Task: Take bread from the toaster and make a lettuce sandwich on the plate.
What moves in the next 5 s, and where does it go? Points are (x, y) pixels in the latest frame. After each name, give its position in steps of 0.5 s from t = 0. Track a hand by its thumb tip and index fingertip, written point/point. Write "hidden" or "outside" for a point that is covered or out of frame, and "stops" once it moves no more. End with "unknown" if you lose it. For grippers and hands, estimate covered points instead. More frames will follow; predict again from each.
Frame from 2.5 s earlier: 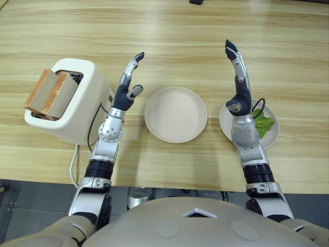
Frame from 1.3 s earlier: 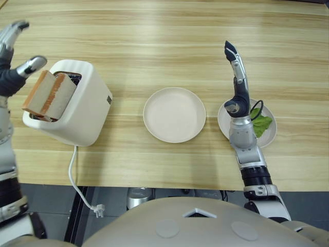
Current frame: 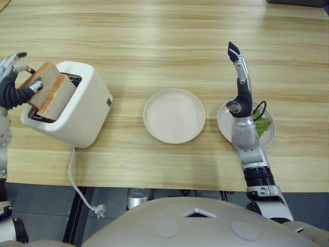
white bread slice: (42, 85) (111, 84) (180, 82) (184, 113) (175, 118) (174, 117) (174, 115) (172, 114) (170, 114) stops
green lettuce leaf: (254, 126) (254, 126) (254, 126) (254, 126) (256, 127) (243, 116) (230, 105) (215, 100) (196, 105) (177, 109) (171, 112)
round beige plate: (175, 115) (176, 115) (177, 116) (177, 116) (177, 116) (177, 114) (176, 113) (175, 112) (173, 111) stops
glossy grey dish: (248, 124) (249, 125) (250, 125) (250, 125) (253, 126) (257, 123) (260, 121) (262, 119) (260, 117) (258, 115) (257, 115)
left robot hand: (41, 82)/(35, 73) (111, 72)/(107, 63) (180, 61)/(180, 52) (189, 96)/(190, 92) (180, 104)/(180, 99) (178, 93)/(179, 85) (176, 82)/(178, 72) (162, 75)/(163, 62) (131, 75)/(127, 58) (99, 75)/(91, 55) (71, 78)/(59, 58)
right robot hand: (228, 105)/(229, 49) (242, 103)/(244, 59) (257, 101)/(259, 68) (255, 127)/(257, 101) (247, 132)/(249, 106) (239, 122)/(238, 103) (230, 113)/(227, 99) (216, 110)/(211, 98) (195, 117)/(186, 99) (173, 125)/(161, 101) (175, 119)/(163, 89)

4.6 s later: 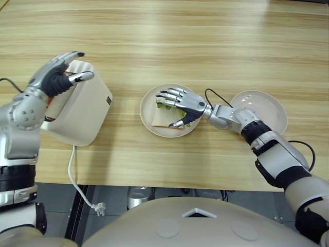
white bread slice: (168, 113) (168, 113) (168, 113) (168, 113) (168, 113) (170, 113) (172, 113) (172, 113) (174, 113) stops
white bread slice: (59, 97) (56, 98) (53, 99) (50, 89) (47, 76) (96, 44) (153, 70) (169, 97) (177, 108) stops
green lettuce leaf: (174, 110) (171, 113) (170, 114) (170, 114) (170, 114) (172, 114) (175, 114) (176, 114) (178, 114) stops
round beige plate: (170, 111) (170, 111) (170, 111) (170, 111) (170, 111) (172, 111) (174, 111) (175, 111) stops
glossy grey dish: (258, 115) (257, 115) (257, 115) (257, 115) (257, 115) (259, 117) (262, 118) (263, 119) (265, 120) (267, 121) (267, 121)
left robot hand: (93, 75)/(84, 54) (66, 79)/(53, 59) (58, 93)/(41, 74) (50, 84)/(37, 66) (42, 69)/(33, 52) (88, 29)/(83, 15) (151, 56)/(149, 42) (170, 84)/(170, 75) (179, 96)/(180, 88) stops
right robot hand: (169, 126)/(156, 101) (176, 117)/(165, 86) (197, 95)/(192, 56) (204, 90)/(201, 49) (206, 90)/(205, 49) (210, 87)/(210, 45) (211, 94)/(208, 53) (209, 109)/(200, 66) (206, 127)/(191, 88) (203, 147)/(183, 116) (200, 148)/(182, 122)

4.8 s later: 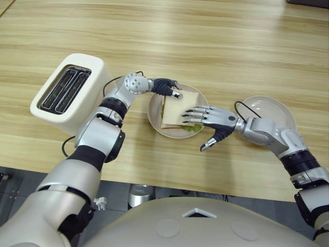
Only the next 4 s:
white bread slice: (175, 114) (175, 114) (174, 114) (174, 114) (171, 114) (169, 113) (171, 101) (173, 88) (175, 76)
white bread slice: (180, 108) (179, 108) (178, 108) (176, 107) (174, 107) (171, 107) (174, 93) (176, 79) (179, 65)
green lettuce leaf: (180, 114) (180, 114) (179, 114) (178, 114) (176, 114) (173, 114) (175, 100) (176, 87) (178, 74)
round beige plate: (177, 111) (177, 111) (177, 111) (177, 111) (174, 111) (172, 110) (175, 97) (177, 84) (179, 70)
glossy grey dish: (267, 121) (267, 121) (267, 121) (267, 121) (264, 119) (261, 118) (263, 118) (264, 118) (265, 118)
left robot hand: (182, 96)/(181, 89) (181, 85)/(180, 76) (178, 50)/(175, 35) (161, 107)/(166, 103) (152, 159)/(157, 155) (160, 150)/(163, 147) (154, 129)/(160, 116) (147, 108)/(156, 86) (141, 87)/(153, 55)
right robot hand: (201, 150)/(182, 122) (199, 147)/(181, 121) (198, 141)/(183, 120) (200, 117)/(195, 111) (197, 154)/(191, 148) (187, 152)/(181, 147) (194, 134)/(192, 120) (202, 115)/(202, 93) (209, 96)/(212, 65)

